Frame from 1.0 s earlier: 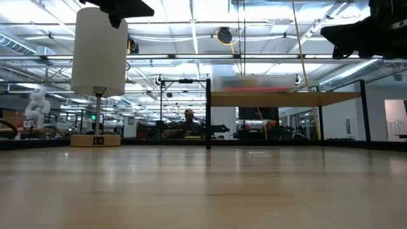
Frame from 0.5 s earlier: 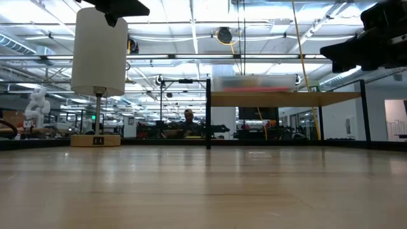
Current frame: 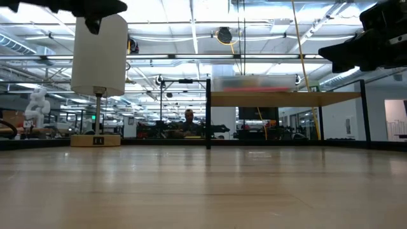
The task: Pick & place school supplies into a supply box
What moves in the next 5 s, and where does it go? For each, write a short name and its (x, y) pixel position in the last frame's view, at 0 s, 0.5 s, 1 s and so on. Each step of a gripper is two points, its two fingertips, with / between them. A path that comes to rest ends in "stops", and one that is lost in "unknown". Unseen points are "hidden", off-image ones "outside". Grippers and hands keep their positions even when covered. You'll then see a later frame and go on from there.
robot's left gripper: (129, 7)/(129, 7) (112, 23)/(112, 23) (106, 44)/(106, 44) (100, 46)/(100, 46) (96, 54)/(96, 54) stops

